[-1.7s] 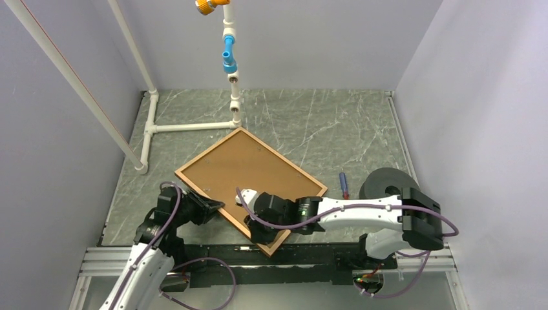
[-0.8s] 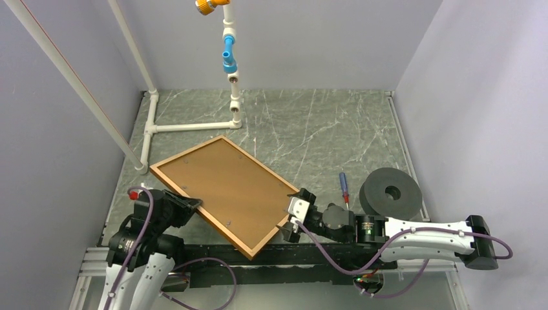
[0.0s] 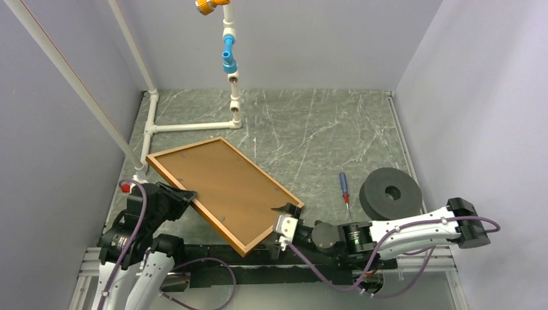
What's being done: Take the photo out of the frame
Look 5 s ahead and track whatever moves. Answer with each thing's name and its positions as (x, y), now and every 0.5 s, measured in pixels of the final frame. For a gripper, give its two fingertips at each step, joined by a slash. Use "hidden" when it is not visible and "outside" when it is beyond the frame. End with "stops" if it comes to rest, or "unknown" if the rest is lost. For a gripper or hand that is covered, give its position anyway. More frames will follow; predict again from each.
wooden picture frame: (229, 186) (228, 184) (226, 182) (227, 181) (229, 180) (231, 178) (232, 177) (233, 177) (235, 178) (256, 171) (281, 160)
brown backing board: (229, 186) (228, 184) (227, 182) (227, 181) (230, 180) (232, 178) (233, 177) (234, 177) (236, 178) (257, 171) (281, 161)
robot's left gripper: (192, 197)/(195, 192) (192, 194)/(195, 190) (192, 190)/(194, 186) (194, 187)/(196, 182) (195, 185)/(197, 180) (197, 185)/(199, 181) (197, 185)/(199, 181) (198, 185)/(200, 181) (200, 186)/(205, 177) (170, 171)/(184, 161) (170, 175)/(186, 164)
robot's right gripper: (261, 241)/(270, 210) (252, 241)/(261, 212) (246, 234)/(255, 212) (244, 230)/(250, 216) (238, 238)/(250, 208) (224, 249)/(240, 215) (203, 234)/(222, 209) (223, 213)/(232, 202) (230, 210)/(234, 205) (260, 194)/(265, 189) (291, 174)/(297, 171)

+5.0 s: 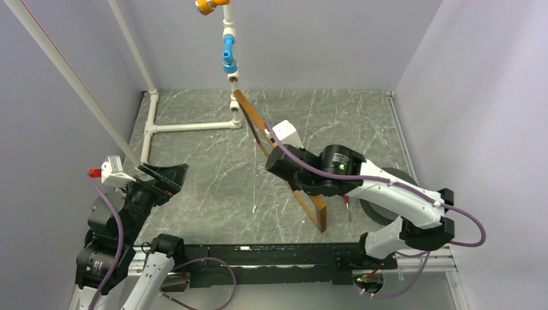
wooden picture frame: (282, 160) (315, 152) (313, 143) (308, 137) (303, 137) (302, 138) (300, 139) stops
photo of building and sky: hidden (313, 153) (312, 144) (307, 138) (302, 138) (301, 139) stops
robot's left gripper: (170, 175)/(186, 163) (181, 175)/(196, 164) (183, 176)/(198, 165) (187, 177)/(202, 167) (190, 177)/(205, 168) (194, 181)/(209, 171) (195, 181)/(210, 171) (195, 181)/(210, 171) (197, 182)/(211, 172) stops
robot's right gripper: (292, 174)/(298, 171) (322, 161)/(328, 160) (336, 144)/(342, 145) (336, 139)/(340, 141) (336, 149)/(340, 151) (334, 155)/(339, 157) (332, 159)/(336, 162) (330, 162)/(334, 165) (330, 162)/(335, 164) (332, 161)/(343, 165) (332, 156)/(341, 158)

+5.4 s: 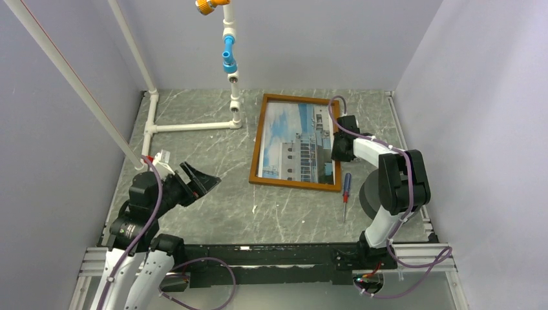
wooden picture frame: (298, 140) (299, 136) (289, 165) (270, 178) (248, 179) (229, 178) (208, 179) (194, 182) stops
robot's left gripper: (205, 188)/(219, 178) (209, 187)/(223, 179) (212, 187)/(227, 179) (208, 181)/(224, 174) (195, 180)/(212, 174) (192, 180)/(209, 175) (192, 181)/(209, 176) (188, 183)/(206, 177) (208, 184)/(223, 178) (250, 187)/(266, 182) (254, 178)/(272, 174)
robot's right gripper: (335, 158)/(339, 159) (338, 151)/(343, 151) (333, 168)/(338, 168) (317, 185)/(322, 185) (291, 188)/(296, 188) (271, 188)/(276, 188) (248, 191)/(253, 191) (223, 193)/(239, 190) (273, 179)/(292, 177) (322, 170)/(340, 175) (315, 177)/(333, 181)

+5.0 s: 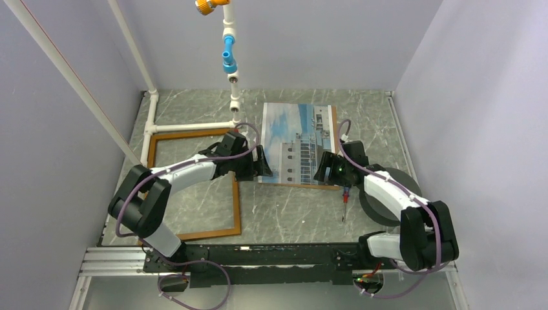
robot's left gripper: (254, 178)/(272, 174) (256, 177)/(274, 174) (257, 177)/(274, 173) (259, 173)/(276, 169) (262, 169)/(275, 166) (264, 172)/(269, 170) (269, 170)/(271, 167) (272, 170)/(272, 170) stops
robot's right gripper: (315, 177)/(332, 181) (315, 176)/(329, 180) (315, 176)/(329, 179) (315, 175)/(328, 179) (315, 175)/(328, 178) (315, 174)/(328, 178) (315, 174)/(328, 177) (312, 174)/(327, 178) (291, 179)/(313, 171) (281, 185)/(293, 170) (284, 178)/(292, 168)

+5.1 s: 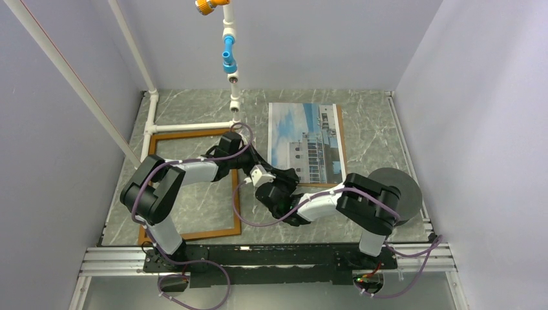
photo of building and sky: (305, 142) (305, 142) (305, 142) (305, 142) (305, 142) (305, 142) (306, 142) (306, 142) (306, 142) (303, 142) (295, 150)
robot's left gripper: (273, 169)/(273, 169) (273, 166)/(273, 165) (255, 167)/(264, 157) (256, 173)/(263, 166) (268, 169)/(274, 163) (268, 172)/(276, 167) (272, 170)/(277, 166) (272, 172)/(278, 167) (276, 170)/(278, 168) (274, 167)/(274, 167) (266, 171)/(266, 171)
robot's right gripper: (285, 175)/(291, 168) (286, 172)/(286, 172) (289, 165)/(289, 165) stops

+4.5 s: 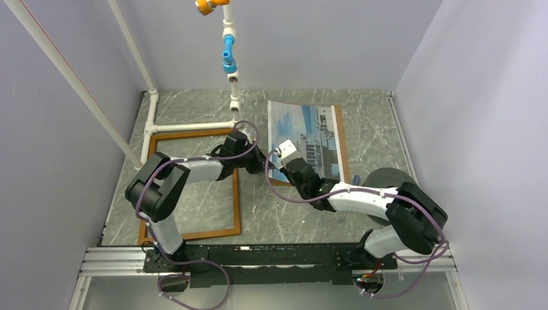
photo of building and sky: (303, 142) (295, 150) (270, 161) (253, 166) (239, 161) (228, 154) (225, 154) (225, 159) (226, 168) (249, 147) (300, 119)
robot's left gripper: (274, 166)/(274, 166) (266, 172)/(266, 172) (240, 186)/(240, 186) (222, 193)/(222, 193) (210, 194)/(210, 194) (206, 189)/(206, 189) (207, 188)/(207, 188) (208, 189)/(208, 189) (194, 179)/(211, 177) (159, 166)/(181, 165) (179, 167)/(200, 167)
robot's right gripper: (292, 165)/(292, 165) (292, 164)/(292, 164) (291, 166)/(291, 166) (290, 167)/(291, 167) (285, 173)/(291, 169) (264, 187)/(284, 172) (224, 230)/(241, 204) (223, 205)/(231, 196) (232, 194)/(232, 194) (297, 136)/(298, 136) (325, 95)/(326, 95)

